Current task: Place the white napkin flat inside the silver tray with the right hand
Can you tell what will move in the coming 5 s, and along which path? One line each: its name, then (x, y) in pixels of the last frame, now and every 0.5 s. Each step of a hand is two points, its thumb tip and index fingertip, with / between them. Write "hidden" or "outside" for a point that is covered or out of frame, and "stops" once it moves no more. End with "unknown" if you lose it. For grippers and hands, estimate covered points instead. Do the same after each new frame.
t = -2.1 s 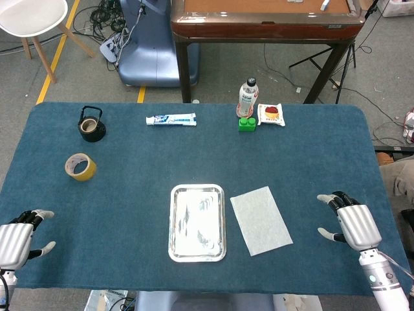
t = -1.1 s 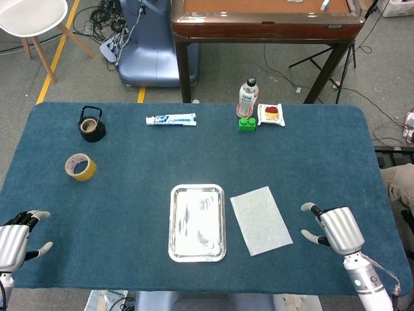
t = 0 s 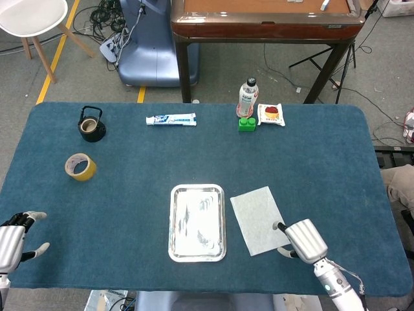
white napkin: (261, 220) (261, 220) (261, 220) (261, 220) (261, 220) (260, 217) (259, 214) (259, 211) (258, 209) (251, 206) (233, 203)
right robot hand: (278, 248)/(274, 228) (270, 253)/(266, 233) (265, 255)/(260, 235) (262, 255)/(257, 235) (261, 253)/(257, 233) (261, 248)/(257, 229) (259, 243)/(256, 229) (259, 238)/(258, 231) (262, 231)/(260, 228) (265, 221)/(263, 219) (255, 214)/(253, 211)

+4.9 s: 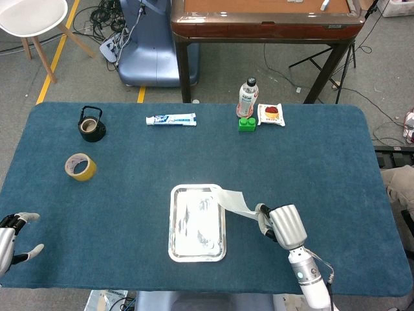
white napkin: (238, 203) (214, 203) (202, 206) (211, 213) (204, 225) stops
left robot hand: (43, 245)/(39, 216) (42, 245)/(38, 216) (41, 245)/(36, 216) (42, 246)/(38, 217) (40, 246)/(36, 217) (38, 246)/(34, 217) (37, 246)/(32, 217) (36, 246)/(31, 217) (35, 246)/(29, 217) (33, 247)/(27, 218) (33, 247)/(26, 218)
right robot hand: (259, 215)/(257, 212) (239, 212)/(237, 209) (226, 209)/(224, 205) (219, 216)/(216, 210) (213, 223)/(211, 218) (211, 226)/(208, 220) (212, 224)/(208, 217) (216, 219)/(208, 209) (207, 214)/(198, 202) (197, 212)/(188, 200) (193, 212)/(184, 200)

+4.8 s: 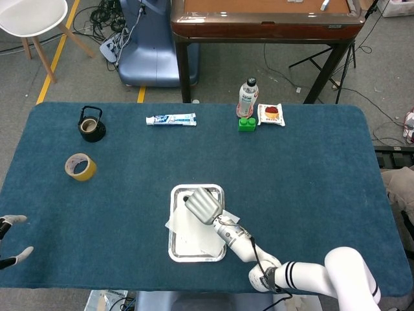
white napkin: (202, 226) (202, 226) (201, 226) (201, 225) (202, 225) (203, 225) (207, 223) (212, 223) stops
right robot hand: (194, 211)/(185, 199) (192, 213)/(183, 201) (192, 213)/(183, 200) (192, 212)/(183, 199) (192, 212)/(182, 200) (193, 212)/(183, 200) (199, 210)/(189, 197) (208, 208)/(199, 196) (214, 209)/(205, 196) (213, 219)/(204, 206) (214, 236)/(204, 223)

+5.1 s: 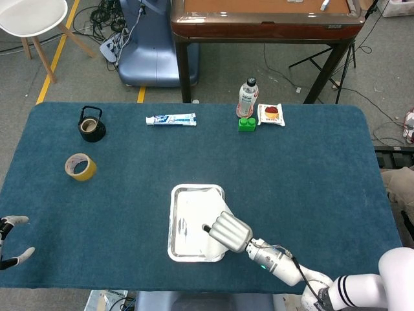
white napkin: (213, 224) (213, 224) (213, 224) (212, 225) (208, 226) (204, 225) (201, 222) stops
left robot hand: (34, 248)/(28, 219) (34, 248)/(28, 219) (34, 248)/(28, 219) (34, 248)/(28, 219) (33, 248)/(27, 219) (32, 248)/(27, 219) (32, 248)/(27, 219) (31, 248)/(25, 219) (32, 248)/(25, 219) (30, 248)/(23, 219) (26, 248)/(18, 219)
right robot hand: (215, 240)/(204, 227) (219, 252)/(206, 241) (222, 256)/(210, 246) (221, 259)/(210, 250) (218, 260)/(206, 252) (214, 259)/(202, 250) (211, 257)/(198, 246) (209, 258)/(196, 246) (208, 257)/(193, 243) (208, 258)/(191, 242) (209, 260)/(189, 242)

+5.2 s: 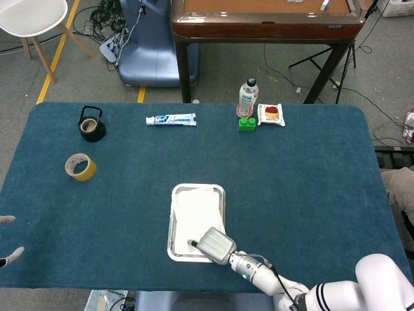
left robot hand: (24, 247)/(16, 218) (18, 247)/(8, 218) (13, 246)/(2, 217) (10, 244)/(0, 216) (10, 244)/(0, 216) (11, 244)/(1, 216) stops
right robot hand: (210, 260)/(189, 242) (210, 262)/(188, 242) (210, 263)/(187, 242) (208, 265)/(184, 244) (208, 258)/(183, 236) (210, 239)/(186, 217) (216, 235)/(198, 218) (224, 247)/(207, 232) (230, 255)/(211, 240) (233, 260)/(211, 245) (231, 264)/(209, 248)

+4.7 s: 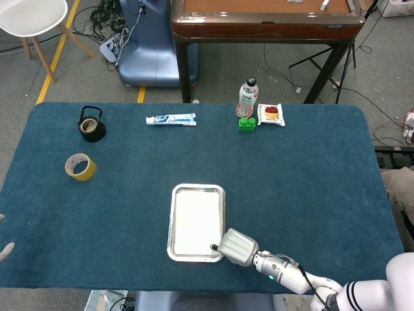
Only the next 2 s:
left robot hand: (14, 243)/(5, 216) (14, 244)/(4, 216) (13, 244)/(3, 216) (15, 244)/(6, 216) (23, 244)/(15, 217)
right robot hand: (234, 262)/(212, 247) (230, 264)/(208, 248) (227, 264)/(205, 248) (230, 260)/(206, 242) (242, 242)/(226, 224)

